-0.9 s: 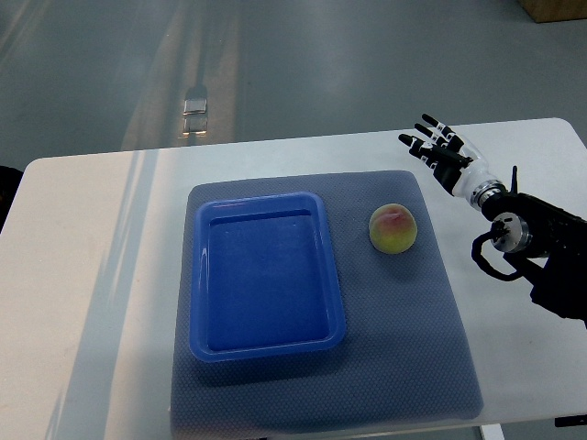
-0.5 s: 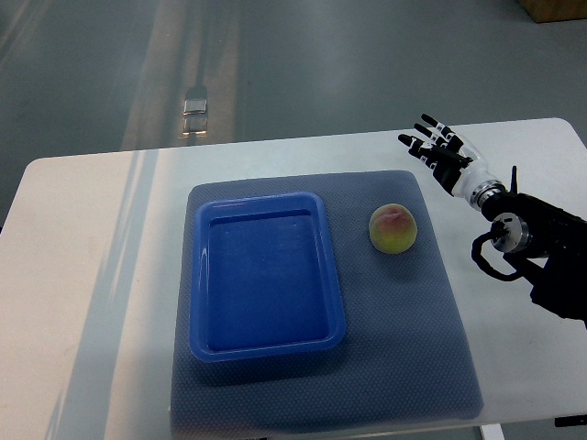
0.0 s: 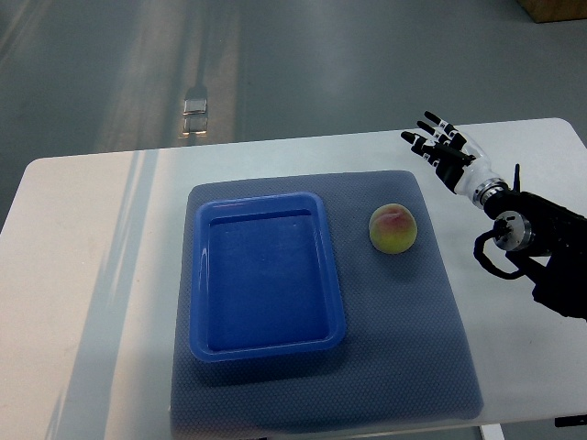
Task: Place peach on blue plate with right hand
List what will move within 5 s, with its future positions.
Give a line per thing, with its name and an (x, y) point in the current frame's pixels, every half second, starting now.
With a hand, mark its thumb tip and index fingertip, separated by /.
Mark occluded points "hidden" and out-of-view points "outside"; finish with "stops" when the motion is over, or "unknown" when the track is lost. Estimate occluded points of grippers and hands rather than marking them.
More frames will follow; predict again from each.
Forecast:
yellow-red peach: (393, 228) (393, 228) (393, 228) (393, 228) (393, 228) (393, 228) (393, 228) (393, 228) (390, 234) (369, 206) (271, 210)
right robot hand: (403, 135)/(426, 114) (403, 134)/(427, 112) (404, 132)/(428, 110) (384, 138)/(392, 96) (370, 163)/(352, 105) (385, 212)/(337, 161) (400, 235)/(346, 192) (411, 247)/(357, 206) (408, 250)/(364, 221) (385, 225)/(344, 192) (286, 229)/(245, 193)

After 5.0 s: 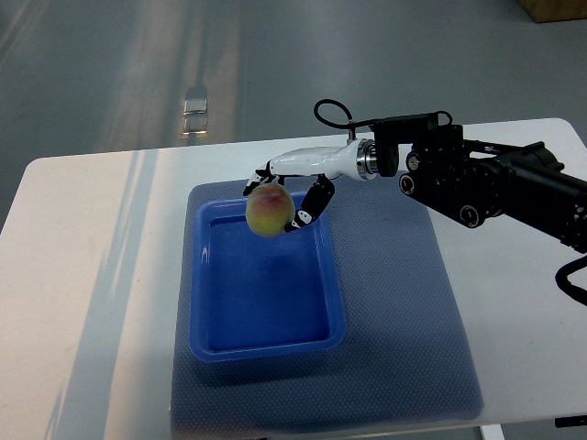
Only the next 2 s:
yellow-red peach: (271, 210) (269, 225) (268, 234) stops
right robot hand: (286, 229)/(245, 193) (288, 243)/(240, 207) (302, 227)/(263, 190) (335, 162)/(328, 128) (368, 98)/(394, 66)

